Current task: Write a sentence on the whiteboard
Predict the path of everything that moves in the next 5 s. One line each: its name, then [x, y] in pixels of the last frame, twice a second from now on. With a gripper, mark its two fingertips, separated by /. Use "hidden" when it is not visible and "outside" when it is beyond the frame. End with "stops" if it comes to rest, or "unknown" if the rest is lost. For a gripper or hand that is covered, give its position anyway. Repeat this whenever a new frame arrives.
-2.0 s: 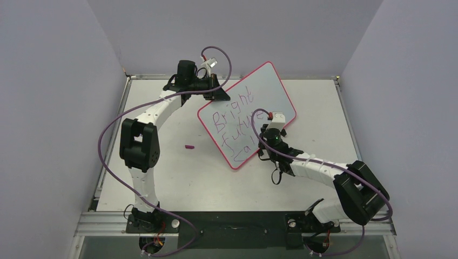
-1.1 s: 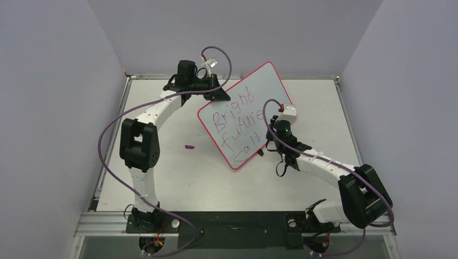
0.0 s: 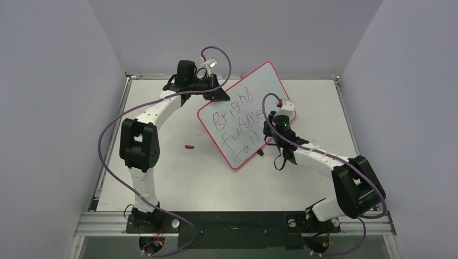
white marker pen: [271, 123] [271, 126] [272, 127] [274, 125] [275, 127] [273, 128] [274, 130] [280, 130] [282, 129] [285, 127] [292, 127]
robot's right gripper: [265, 123]/[267, 123] [264, 126]/[266, 126] [266, 128]/[267, 128] [268, 127]/[270, 128] [269, 129]/[270, 129] [266, 130]/[268, 130] [267, 130]/[268, 130] [276, 130]/[278, 130] [274, 129]/[276, 129] [278, 127]/[279, 127] [284, 124]/[285, 125]

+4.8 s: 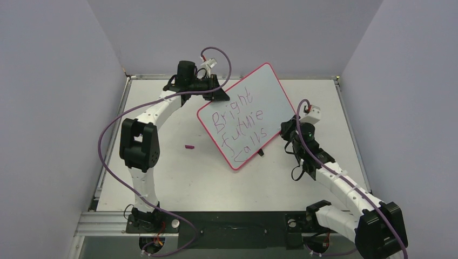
white marker pen: [292, 126] [292, 128] [292, 129] [292, 129] [286, 123] [271, 105] [254, 97] [236, 98] [225, 98] stops
robot's left gripper: [228, 98]/[230, 98] [224, 96]/[226, 97] [223, 96]/[227, 97] [222, 97]/[227, 97] [218, 93]/[225, 94] [201, 88]/[210, 87] [172, 103]/[183, 96] [165, 132]/[175, 122] [171, 144]/[177, 132] [177, 154]/[182, 139] [188, 151]/[192, 139]
robot's right gripper: [283, 124]/[285, 124] [284, 127]/[285, 128] [284, 129]/[285, 130] [284, 129]/[285, 130] [283, 127]/[285, 128] [272, 103]/[273, 104] [239, 97]/[240, 98] [226, 100]/[227, 101] [216, 97]/[216, 98] [213, 97]/[214, 98] [217, 96]/[218, 97]

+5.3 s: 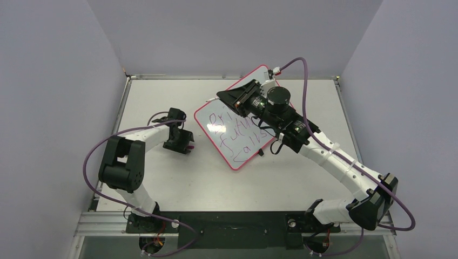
white marker pen: [228, 94] [228, 95] [228, 96] [228, 95] [229, 97] [230, 101] [232, 110] [237, 115] [235, 124] [226, 126] [218, 127]
magenta marker cap: [190, 147] [189, 147] [188, 147] [188, 147] [188, 148] [187, 148] [184, 145] [181, 139] [184, 135] [190, 132] [194, 129]
robot's left gripper: [189, 151]/[192, 142] [188, 152]/[190, 144] [187, 150]/[188, 146] [183, 150]/[185, 145] [184, 149]/[185, 147] [184, 149]/[185, 147] [176, 145]/[177, 143] [172, 135]/[173, 133] [181, 134]/[182, 132] [187, 131]/[188, 128] [190, 129]/[190, 126]
robot's right gripper: [218, 94]/[219, 96] [218, 95]/[219, 97] [218, 95]/[219, 97] [218, 95]/[219, 96] [219, 94]/[220, 96] [222, 99]/[222, 101] [220, 105]/[220, 106] [228, 114]/[230, 114] [226, 127]/[227, 126] [215, 129]/[216, 127] [207, 128]/[208, 126]

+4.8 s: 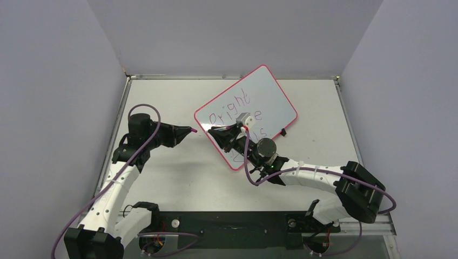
white marker pen: [220, 128] [217, 127] [216, 126] [215, 125] [214, 126] [211, 126] [208, 127] [206, 125] [203, 118] [210, 113] [230, 106]
magenta marker cap: [193, 129] [194, 129] [195, 128] [195, 128] [195, 128] [193, 127] [192, 127] [189, 130] [183, 142] hidden [145, 136]
robot's left gripper: [190, 130]/[190, 127] [192, 128]/[192, 126] [192, 128]/[192, 126] [192, 128]/[192, 125] [192, 128]/[192, 126] [191, 127]/[190, 125] [190, 128]/[189, 126] [189, 126]/[188, 124] [190, 122]/[190, 121] [190, 121]/[190, 120] [175, 121]/[180, 111]
robot's right gripper: [209, 129]/[211, 128] [204, 126]/[205, 124] [203, 126]/[205, 124] [202, 128]/[204, 126] [202, 127]/[204, 125] [199, 126]/[200, 124] [196, 127]/[197, 125] [193, 123]/[195, 122] [189, 118]/[191, 117] [189, 116]/[191, 115] [217, 106]/[219, 106]

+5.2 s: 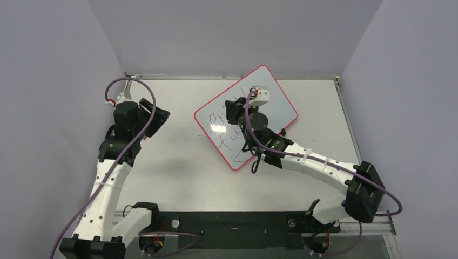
white marker pen: [237, 103] [252, 107] [267, 113] [279, 118] [282, 119] [283, 118] [284, 118] [281, 119] [267, 120] [248, 118] [237, 113]
magenta marker cap: [145, 136] [146, 135] [146, 135] [146, 135] [146, 134] [147, 135] [146, 136] [150, 130] [170, 116] [195, 110] [207, 109]
robot's left gripper: [160, 121]/[168, 112] [142, 125]/[154, 121] [141, 133]/[151, 132] [142, 134]/[151, 133] [144, 132]/[146, 132] [140, 134]/[146, 132] [141, 138]/[147, 134] [145, 136]/[146, 135] [165, 111]/[166, 109] [197, 109]/[197, 107] [208, 106]/[208, 104]
robot's right gripper: [227, 102]/[229, 102] [244, 104]/[246, 104] [254, 112]/[256, 112] [273, 113]/[274, 113] [273, 115]/[275, 116] [272, 116]/[274, 116] [274, 115]/[276, 115] [274, 118]/[276, 119] [261, 115]/[262, 114] [236, 109]/[238, 108] [224, 111]/[226, 110]

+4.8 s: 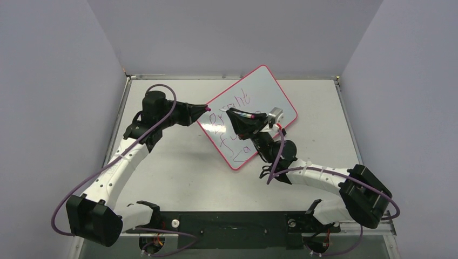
white marker pen: [239, 113] [234, 113] [231, 113] [230, 113] [229, 113] [228, 112] [227, 112] [225, 109] [223, 105] [227, 103] [235, 101]
magenta marker cap: [207, 109] [208, 108] [209, 108] [209, 109] [208, 108] [208, 108] [208, 108] [208, 105] [207, 101] [211, 98] [218, 94]
robot's left gripper: [206, 108]/[206, 106] [208, 107]/[208, 104] [209, 107]/[208, 105] [209, 108]/[209, 106] [209, 108]/[208, 105] [208, 107]/[208, 105] [208, 108]/[208, 106] [205, 105]/[204, 103] [206, 101]/[205, 99] [209, 99]/[209, 97] [219, 107]/[218, 99]
robot's right gripper: [228, 110]/[229, 108] [222, 110]/[224, 108] [220, 109]/[221, 108] [218, 109]/[220, 108] [218, 108]/[220, 107] [218, 108]/[220, 107] [216, 108]/[217, 107] [209, 104]/[211, 103] [209, 99]/[211, 98] [217, 98]/[218, 97] [227, 95]/[228, 95]

